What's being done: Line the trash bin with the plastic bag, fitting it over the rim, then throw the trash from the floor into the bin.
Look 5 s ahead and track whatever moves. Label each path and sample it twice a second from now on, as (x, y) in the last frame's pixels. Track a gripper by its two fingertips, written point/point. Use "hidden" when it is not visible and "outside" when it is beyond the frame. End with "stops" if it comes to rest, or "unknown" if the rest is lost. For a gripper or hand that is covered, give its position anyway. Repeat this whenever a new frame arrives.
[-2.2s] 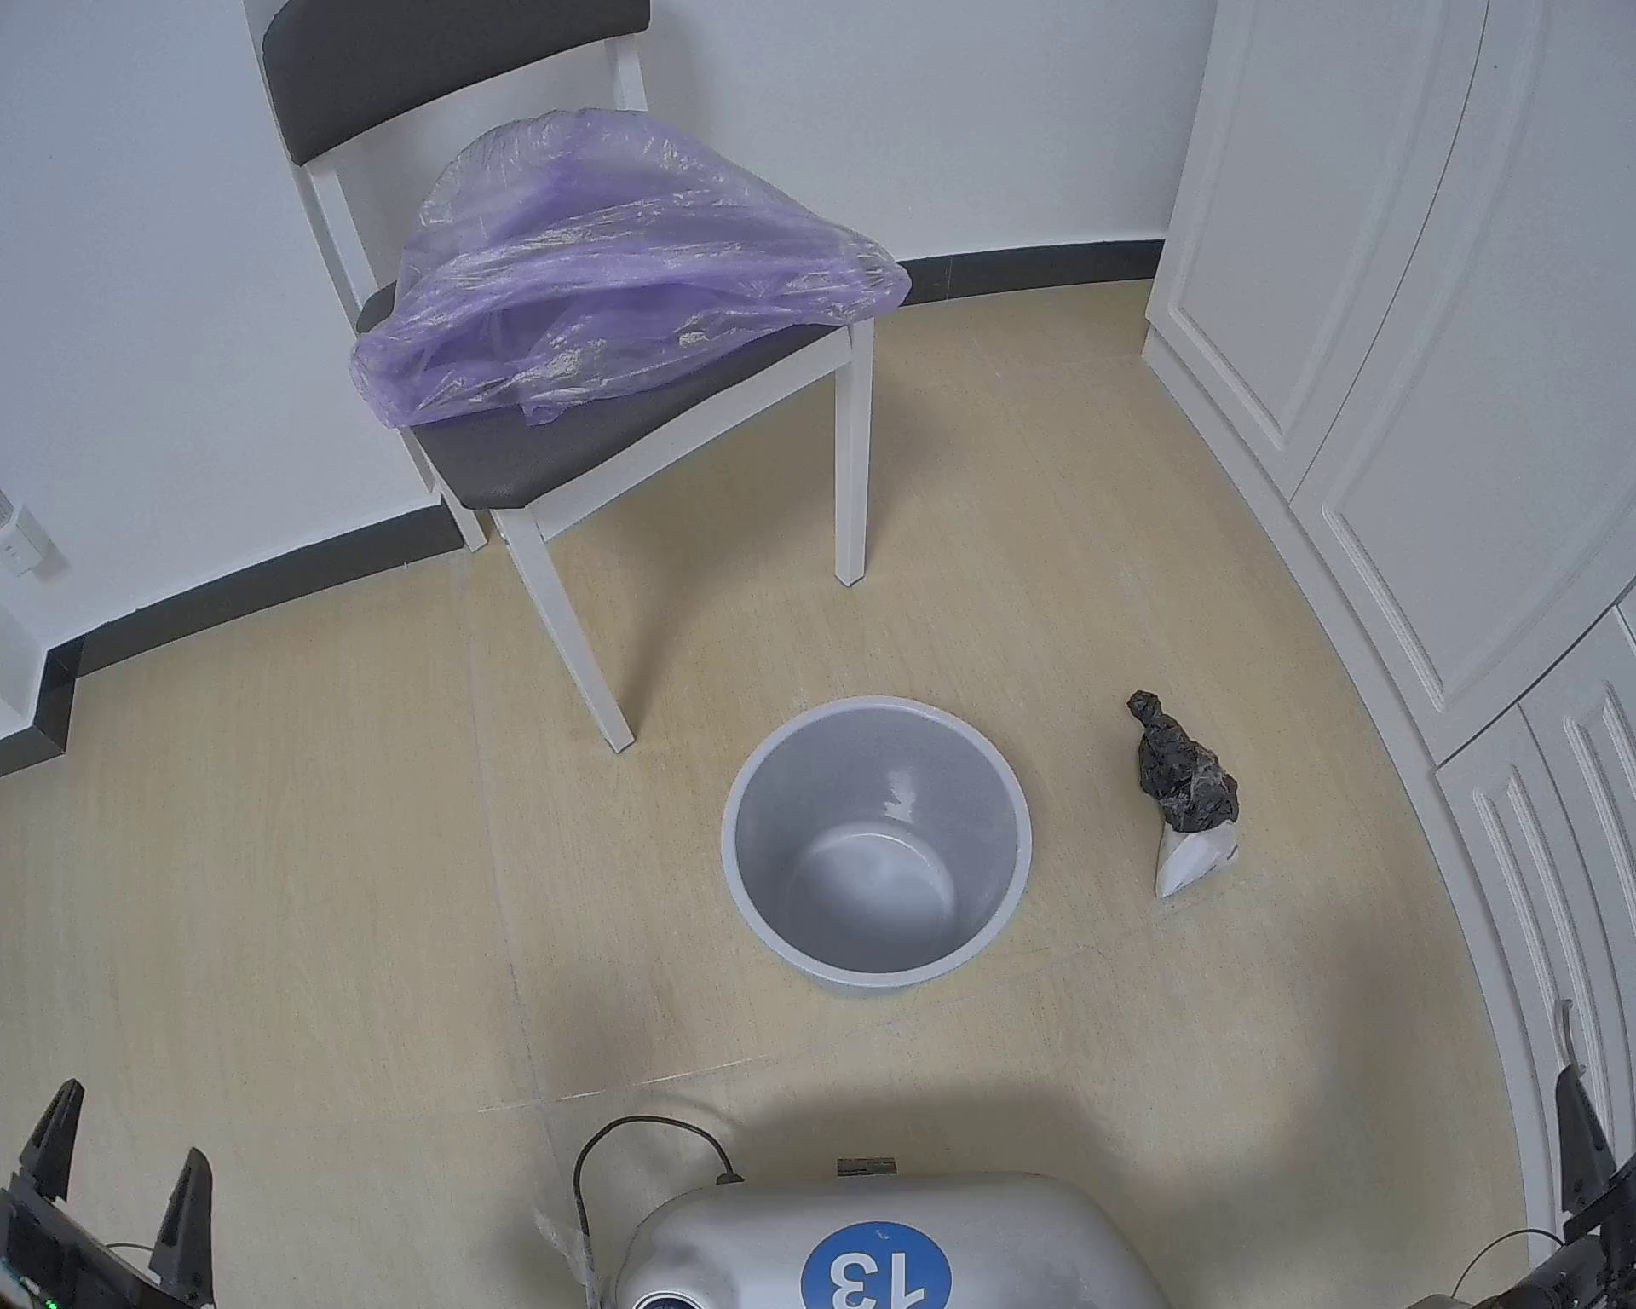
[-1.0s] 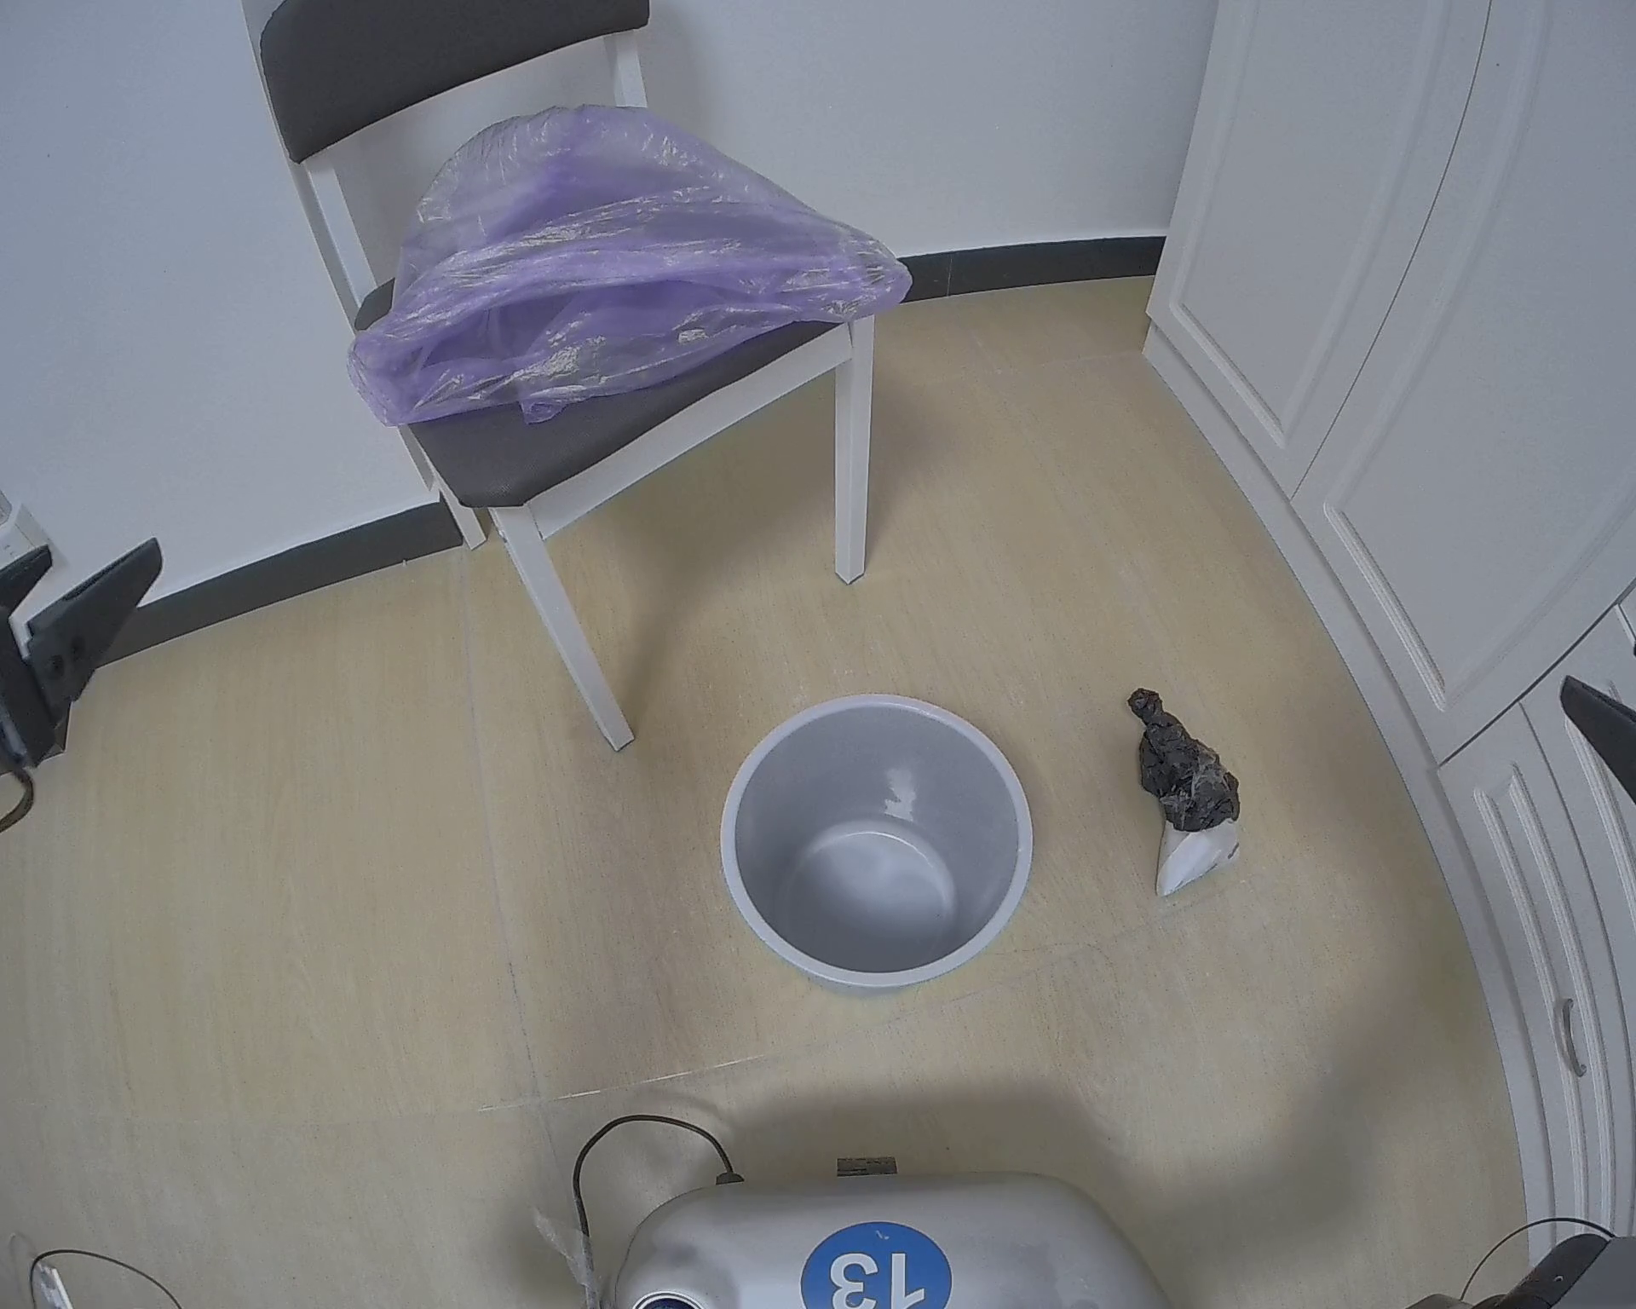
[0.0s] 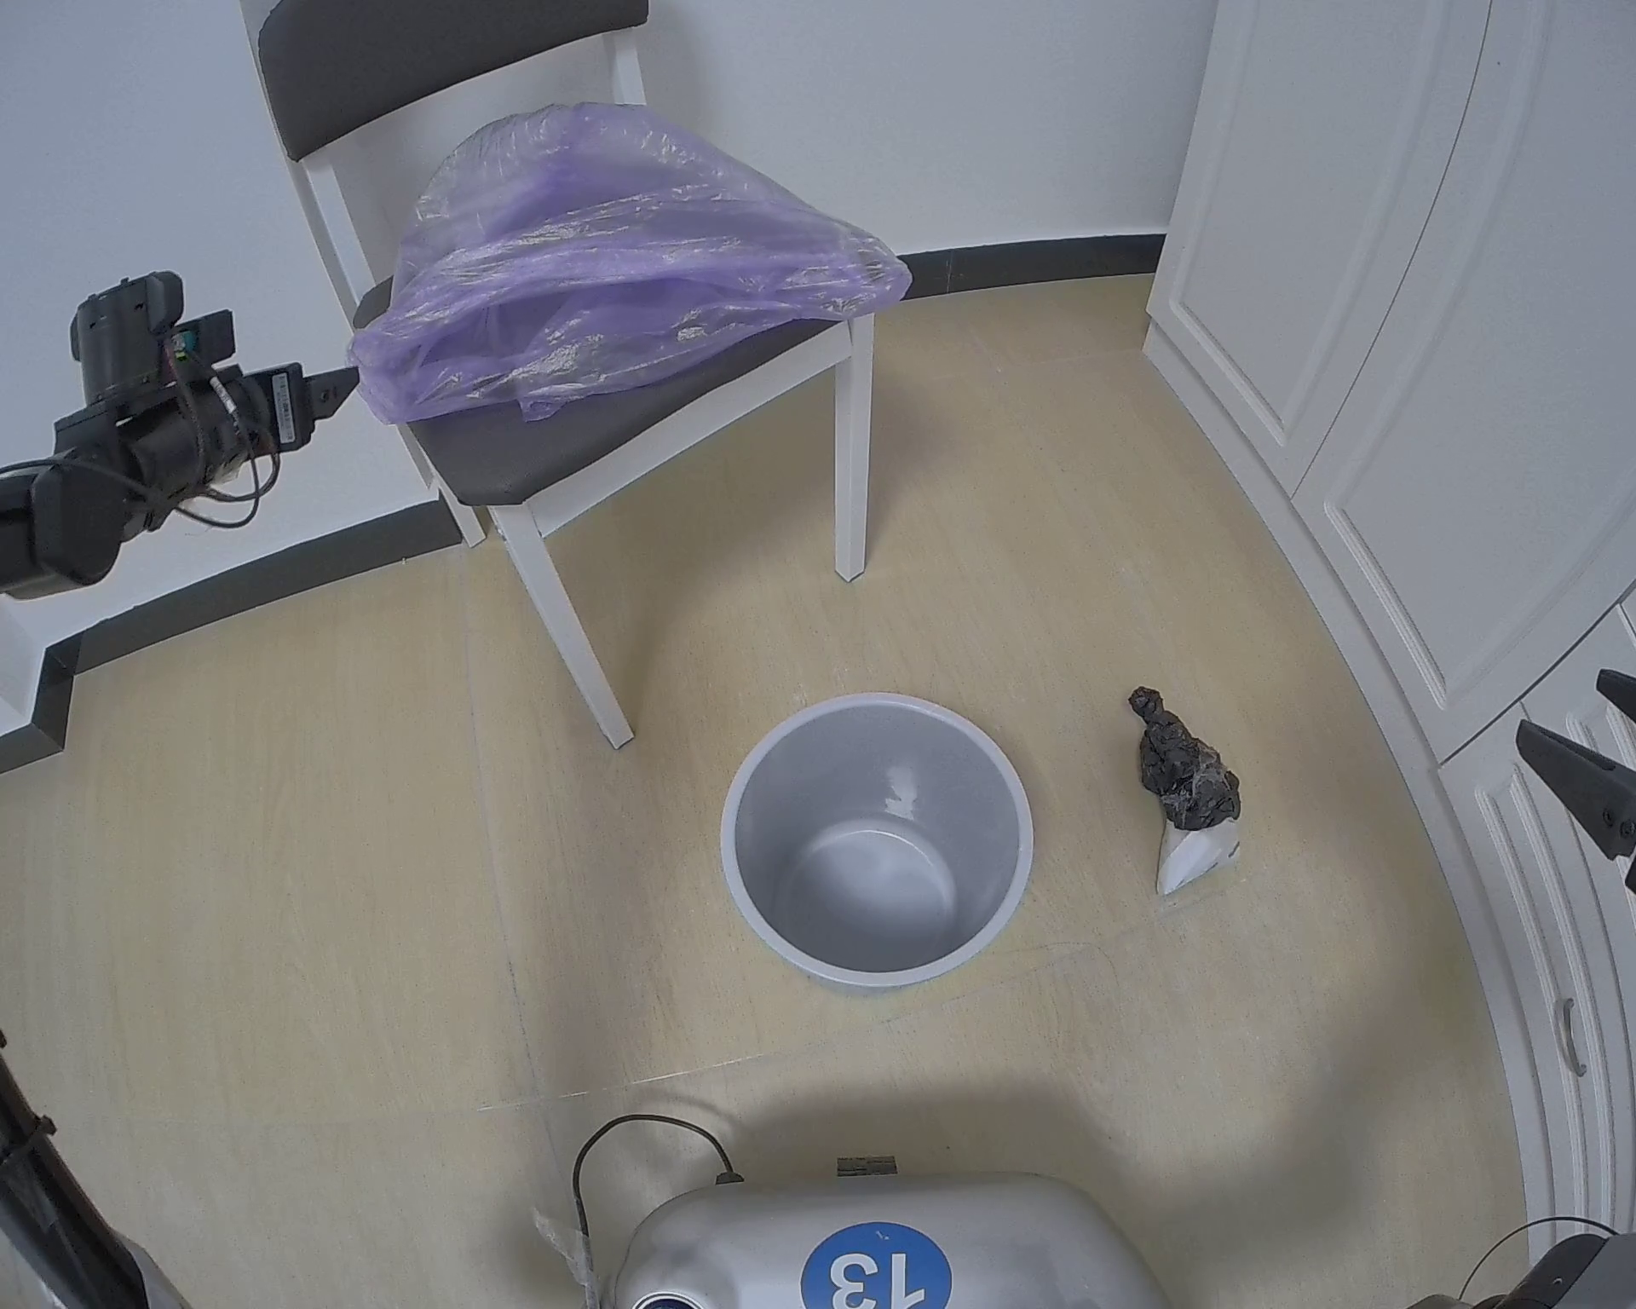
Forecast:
purple plastic bag: (608, 274) (610, 272) (611, 271) (613, 267) (629, 248) (650, 249) (601, 358) (638, 481) (750, 472) (750, 446) (720, 421)
robot's left gripper: (257, 390)/(361, 372) (332, 409)/(431, 390) (334, 389)/(431, 362) (378, 359)/(383, 358) (413, 255)/(418, 254) (425, 78)/(432, 78) outside outside outside outside outside
robot's right gripper: (1536, 733)/(1610, 686) (1584, 715)/outside (1593, 703)/outside (1590, 713)/outside (1578, 721)/outside (1541, 740)/(1597, 680) (1456, 684)/(1522, 627) (1326, 701)/(1414, 660) (1143, 859)/(1271, 781) (886, 883)/(1065, 816) (807, 743)/(988, 735)

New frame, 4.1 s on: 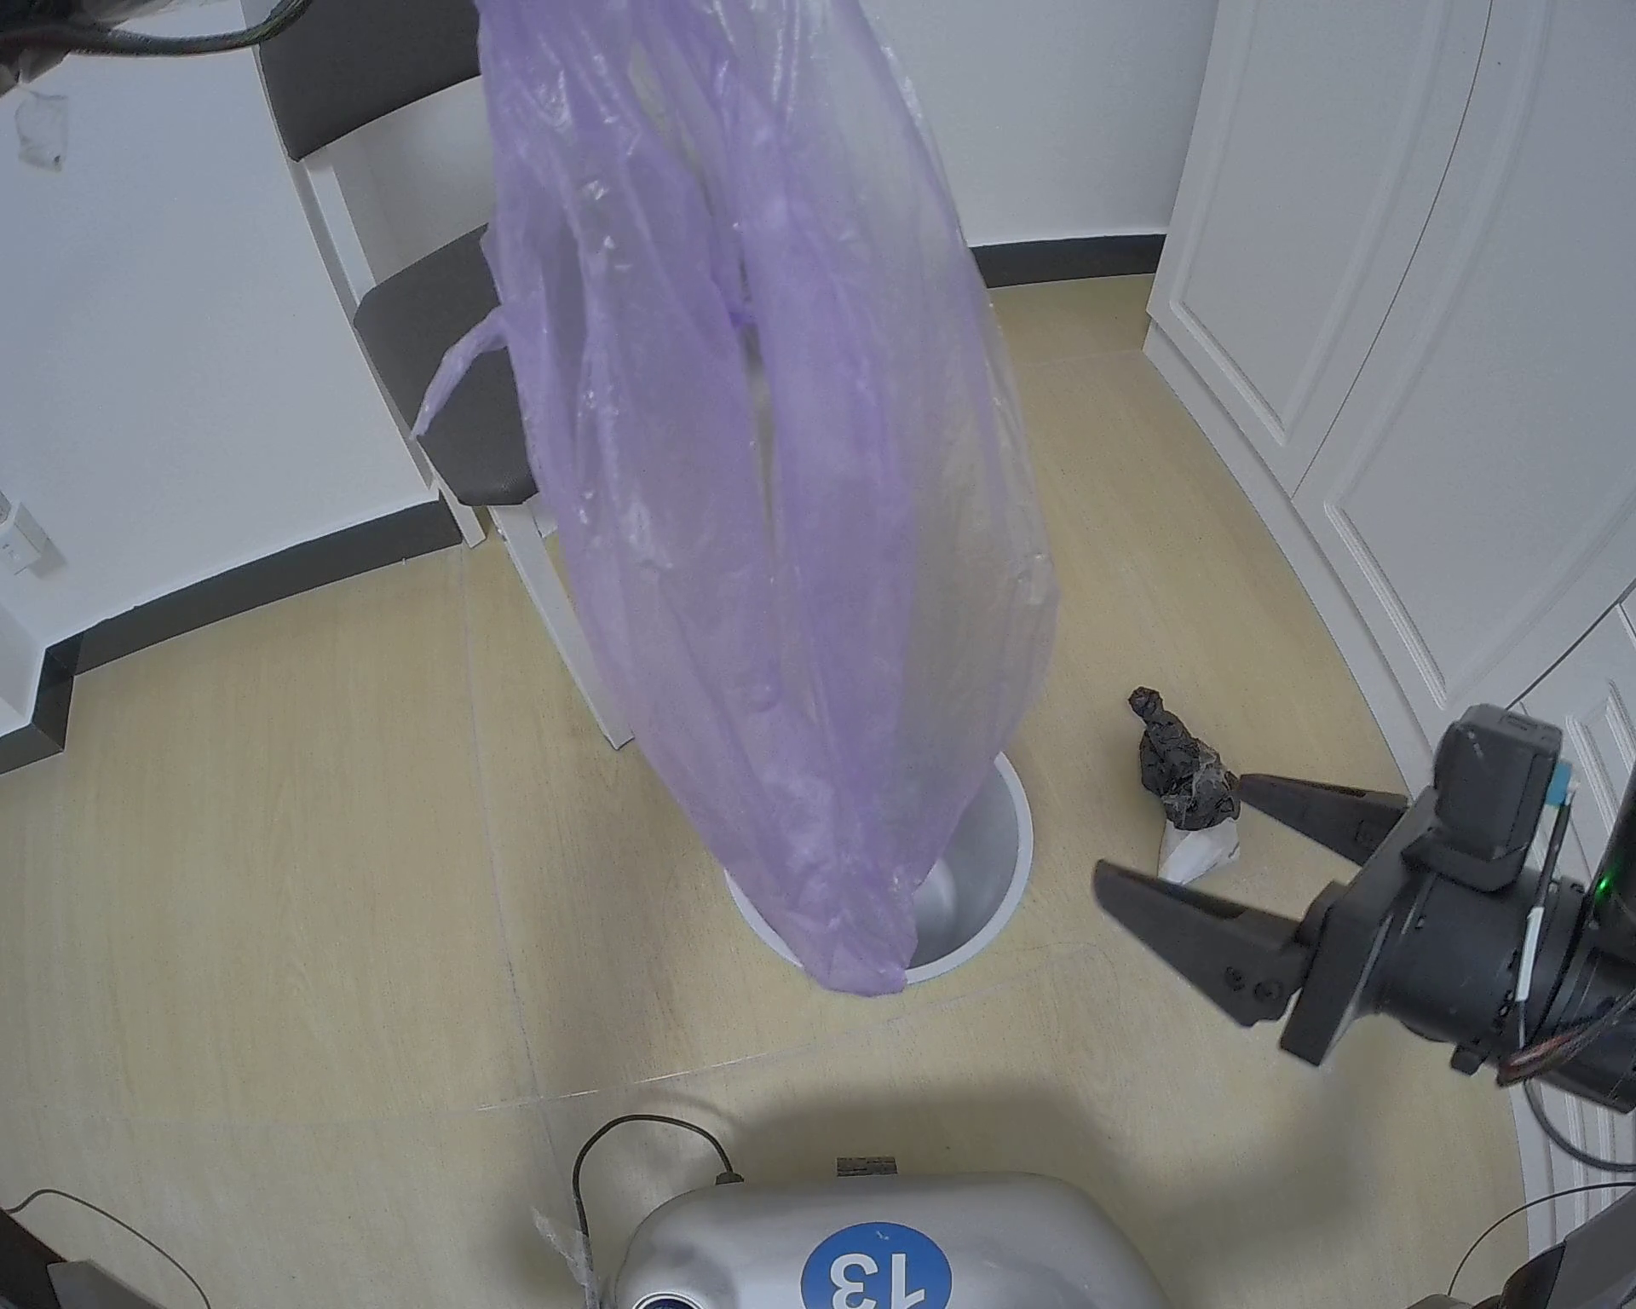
purple plastic bag: (774, 465) (744, 441) (714, 416) (689, 395) (685, 391) (680, 386) (675, 381) (667, 374) (643, 360) (620, 348) (619, 345)
robot's right gripper: (1086, 892)/(1228, 804) (844, 843)/(1030, 794) (823, 714)/(1000, 714) (786, 810)/(964, 792) (755, 819)/(930, 805) (766, 800)/(944, 787) (769, 779)/(950, 768) (742, 799)/(923, 787) (681, 805)/(863, 793) (621, 753)/(816, 749) (587, 728)/(784, 729)

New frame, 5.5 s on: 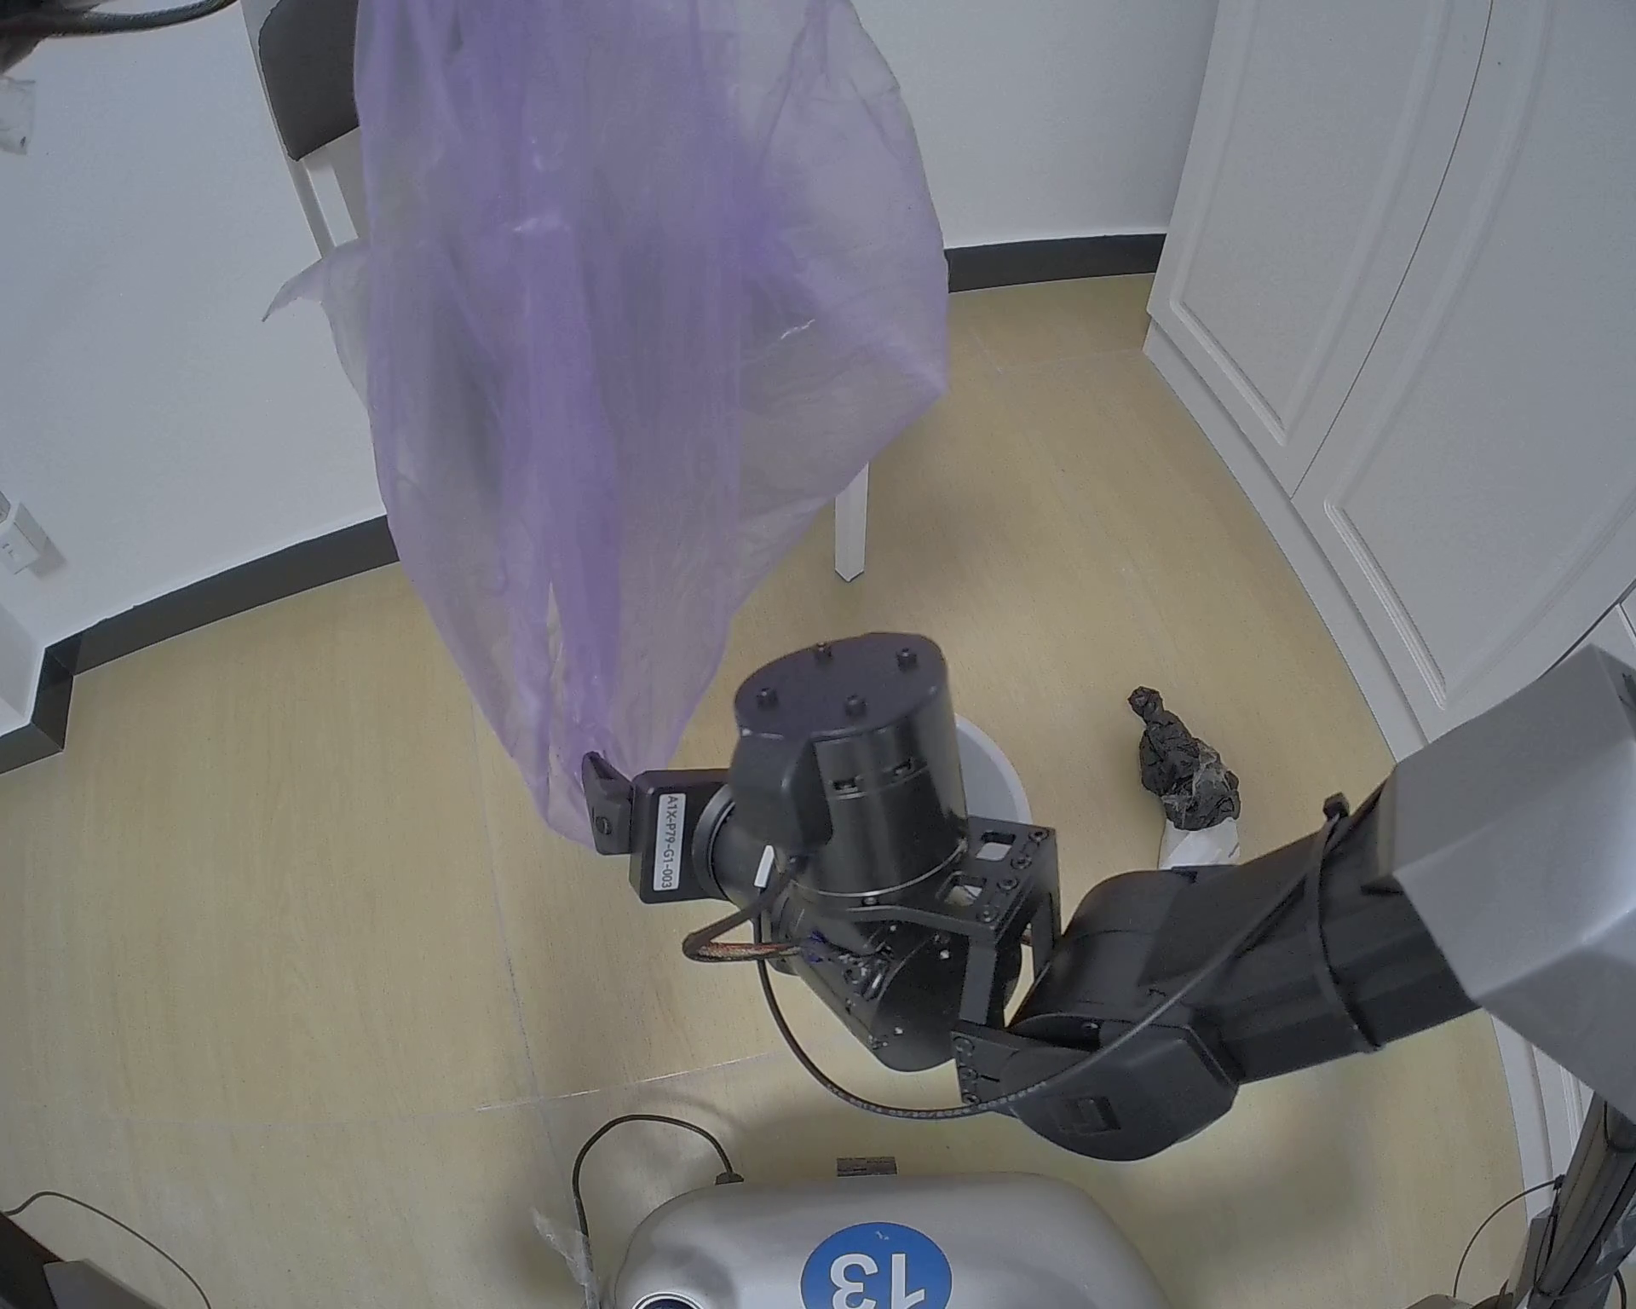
purple plastic bag: (624, 332) (629, 327) (665, 345) (723, 568) (833, 695) (1002, 767) (959, 799) (915, 831) (929, 828) (932, 819) (896, 796)
robot's left gripper: outside outside outside (349, 487)/(355, 491) (489, 585)/(495, 591) (917, 647)/(925, 652) (877, 705)/(884, 708) (821, 727)/(828, 729) (903, 722)/(909, 723) (801, 717)/(806, 718) (762, 695)/(767, 696)
robot's right gripper: (593, 763)/(774, 762) (617, 742)/(762, 744) (789, 765)/(797, 765) (1169, 746)/(1176, 745) (1253, 627)/(1259, 624) (1020, 655)/(1025, 650) (925, 687)/(931, 683) (930, 699)/(935, 696) (1056, 753)/(1061, 751) (1027, 742)/(1032, 740) (902, 636)/(907, 635)

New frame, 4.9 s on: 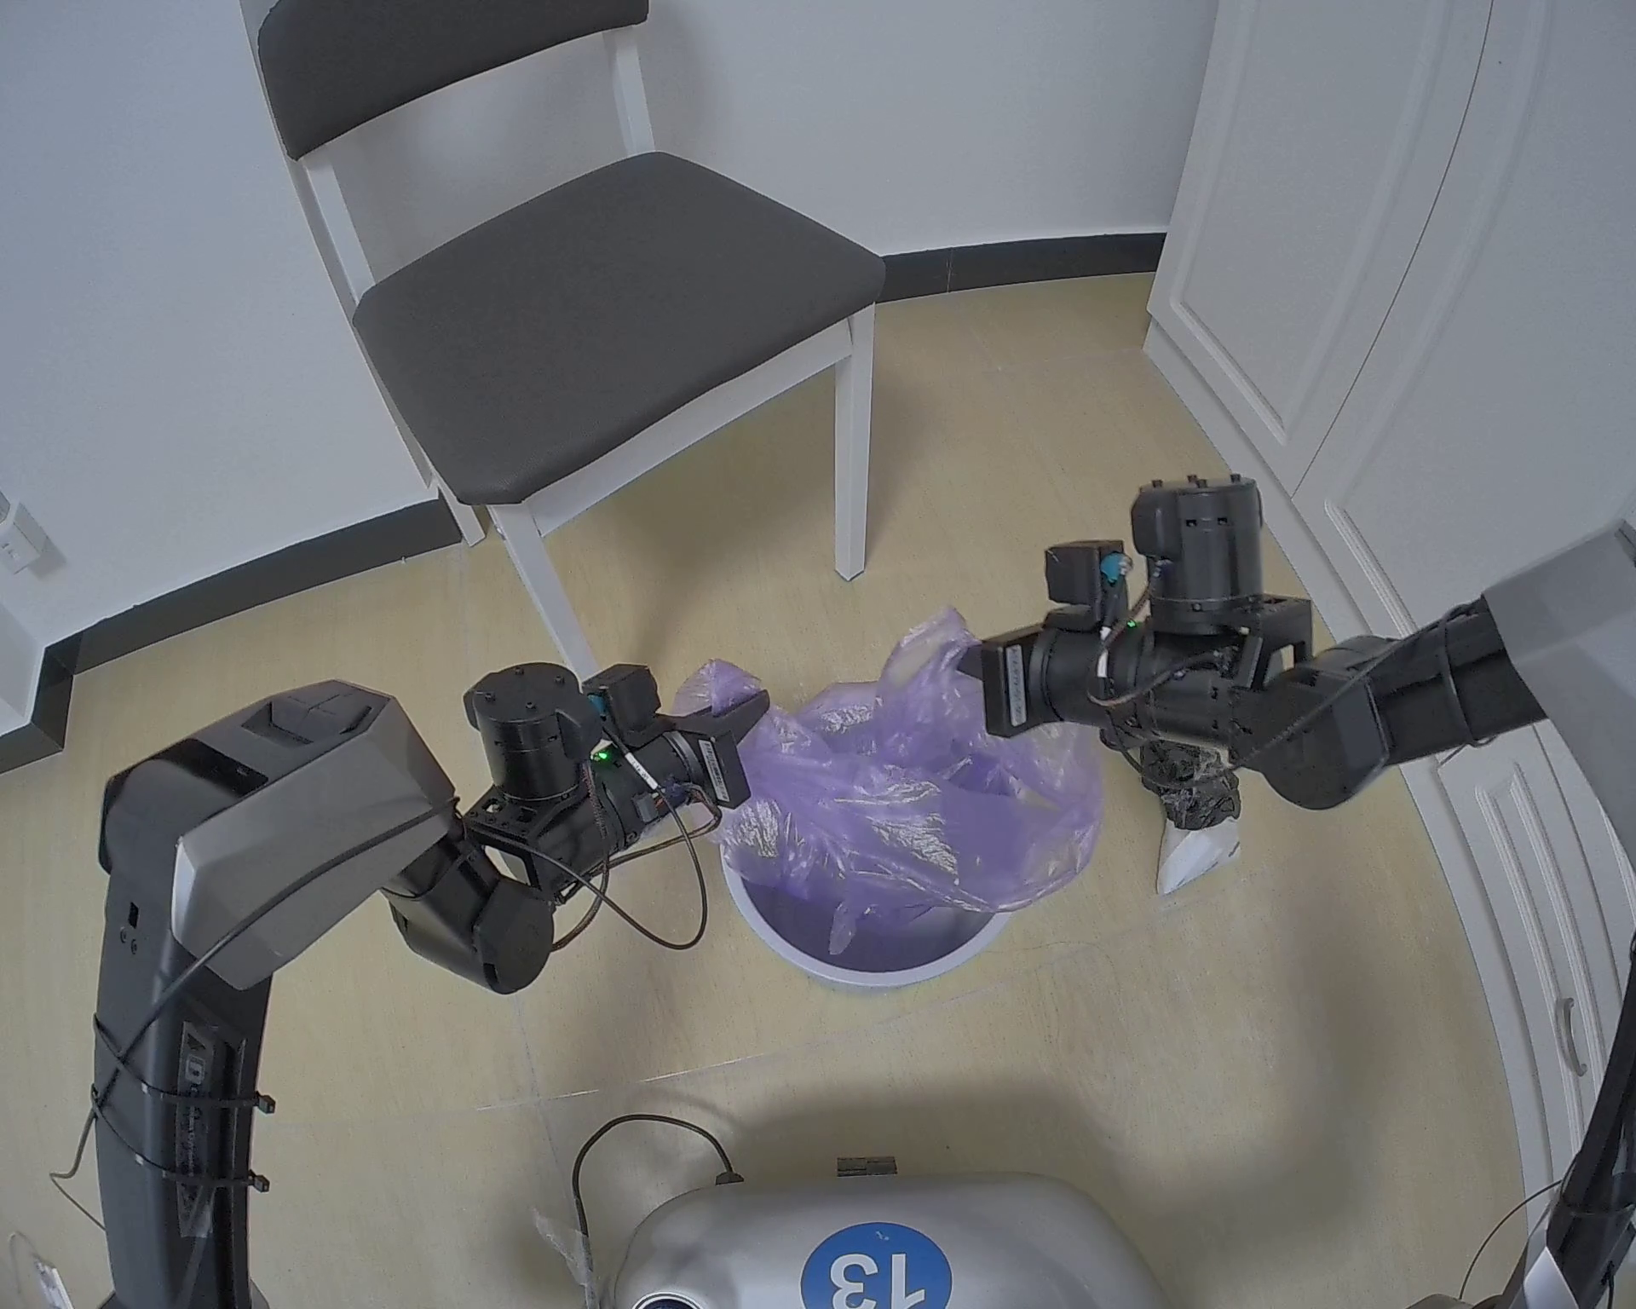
purple plastic bag: (895, 793) (903, 809) (913, 810) (928, 795) (938, 814) (935, 840) (920, 857) (907, 866) (895, 874) (887, 882) (877, 883)
robot's left gripper: (762, 700)/(766, 701) (824, 682)/(830, 683) (866, 699)/(871, 701) (905, 639)/(911, 640) (915, 675)/(920, 677) (879, 745)/(884, 747) (752, 783)/(756, 785) (695, 836)/(700, 839) (729, 794)/(733, 797) (681, 845)/(686, 848) (681, 849)/(685, 853)
robot's right gripper: (933, 645)/(938, 643) (851, 704)/(856, 703) (934, 691)/(939, 690) (1005, 711)/(1010, 711) (1028, 715)/(1033, 714) (1026, 702)/(1031, 702) (1021, 718)/(1026, 716) (1059, 773)/(1064, 770) (1070, 812)/(1074, 810) (1081, 871)/(1086, 868) (1087, 876)/(1091, 874)

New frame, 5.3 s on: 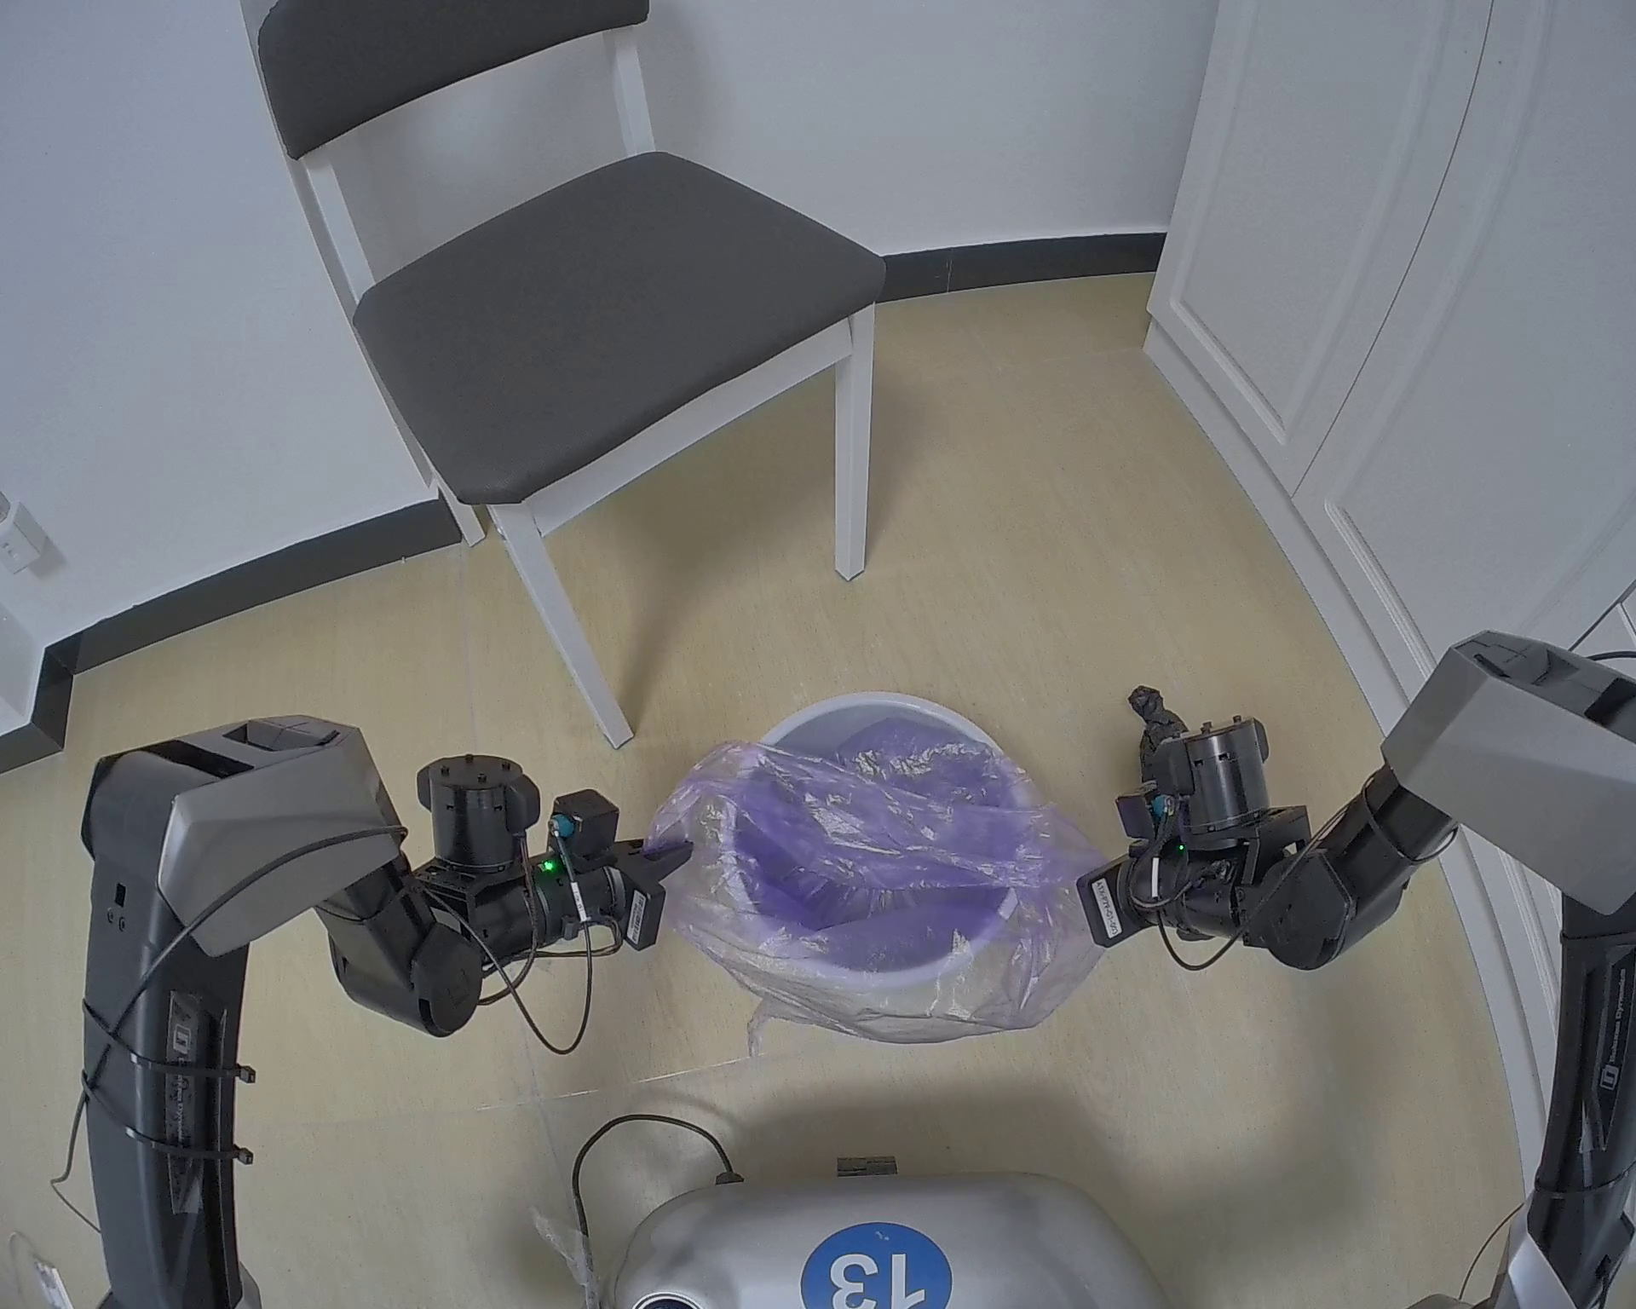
purple plastic bag: (882, 885) (884, 890) (889, 887) (884, 887) (872, 892) (874, 895) (877, 895) (883, 874) (899, 835) stops
robot's left gripper: (688, 846)/(693, 849) (714, 832)/(718, 835) (704, 833)/(708, 836) (685, 827)/(689, 830) (651, 826)/(687, 848) (628, 812)/(718, 868) (625, 812)/(715, 867) (620, 799)/(711, 851) (624, 775)/(717, 825) (621, 754)/(716, 801) (634, 739)/(730, 790)
robot's right gripper: (1096, 873)/(1101, 871) (1065, 894)/(1162, 835) (963, 772)/(1070, 686) (815, 823)/(912, 736) (777, 866)/(867, 784) (791, 875)/(879, 798) (837, 848)/(841, 845) (889, 740)/(893, 737) (926, 628)/(931, 627) (913, 633)/(918, 631) (906, 625)/(971, 608)

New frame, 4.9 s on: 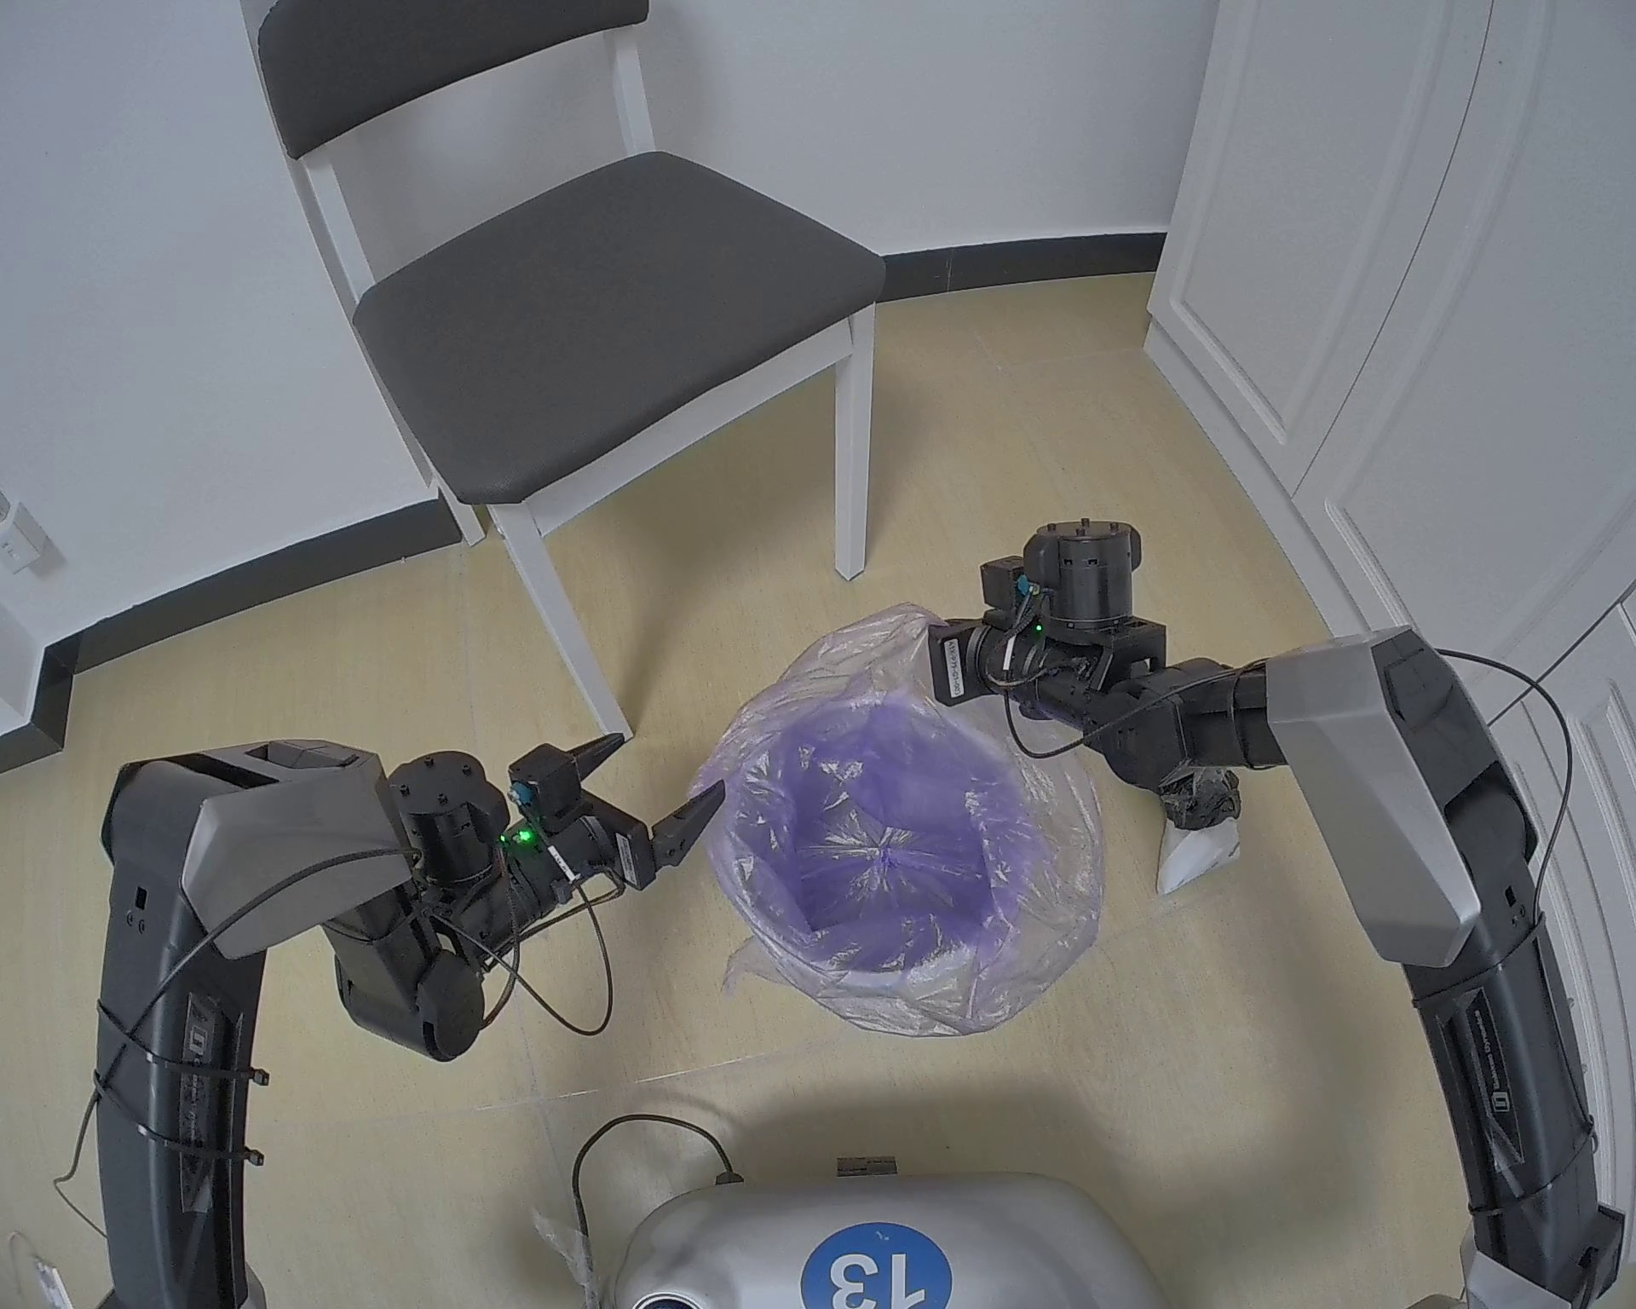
purple plastic bag: (902, 826) (892, 821) (884, 825) (886, 826) (889, 832) (867, 844) (870, 859) stops
robot's left gripper: (629, 744)/(725, 794) (652, 712)/(749, 759) (660, 656)/(757, 693) (669, 645)/(765, 678) (668, 645)/(765, 677) (661, 665)/(754, 693) (643, 719)/(733, 745) (575, 747)/(668, 771) (496, 764)/(596, 790) (480, 775)/(584, 807) (483, 763)/(589, 794)
robot's right gripper: (929, 628)/(951, 622) (891, 595)/(996, 576) (904, 641)/(1009, 621) (960, 698)/(1058, 656) (1051, 807)/(1137, 738) (1010, 796)/(1099, 745) (998, 838)/(1084, 791) (996, 751)/(1093, 697) (807, 847)/(909, 750) (770, 949)/(857, 854) (792, 923)/(810, 905)

